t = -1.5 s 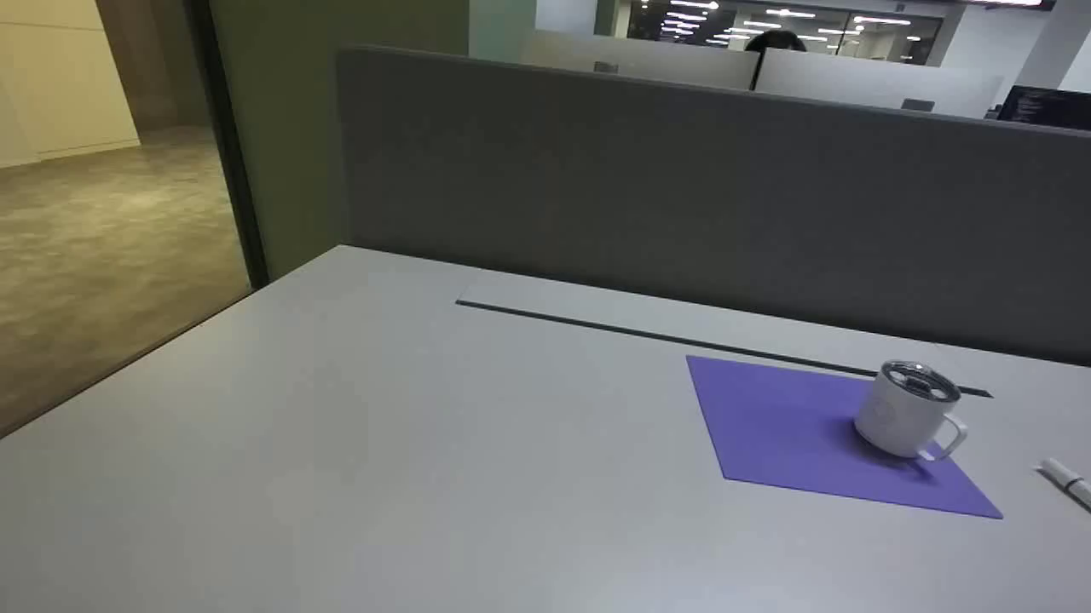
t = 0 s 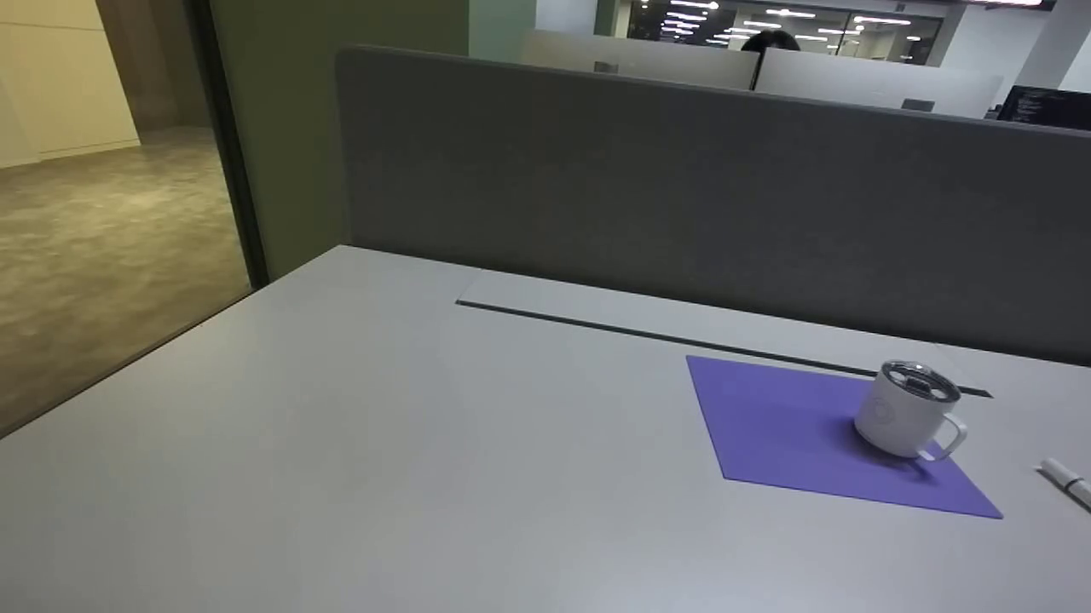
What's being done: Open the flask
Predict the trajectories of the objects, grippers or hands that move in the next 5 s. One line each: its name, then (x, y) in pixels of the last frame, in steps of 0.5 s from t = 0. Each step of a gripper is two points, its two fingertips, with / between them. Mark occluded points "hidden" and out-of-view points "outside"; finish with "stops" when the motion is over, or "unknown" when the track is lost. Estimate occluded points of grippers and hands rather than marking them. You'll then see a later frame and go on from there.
black robot gripper: outside outside outside outside outside (1042, 250)/(1040, 230) (999, 281)/(1002, 263) (993, 285)/(996, 269) (960, 308)/(963, 293) (933, 343)/(936, 328) (918, 380)/(920, 368)

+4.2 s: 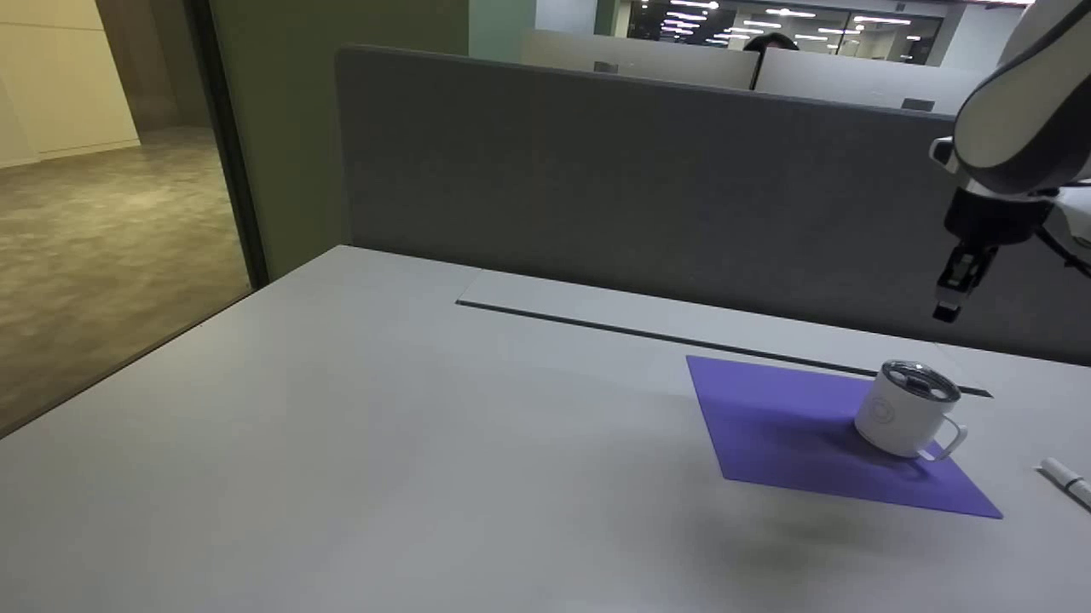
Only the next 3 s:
black robot gripper: (943, 320)/(946, 305) (927, 358)/(930, 344) (913, 390)/(915, 378) (912, 390)/(914, 379) (913, 388)/(915, 378) (917, 375)/(920, 365) (940, 319)/(943, 309)

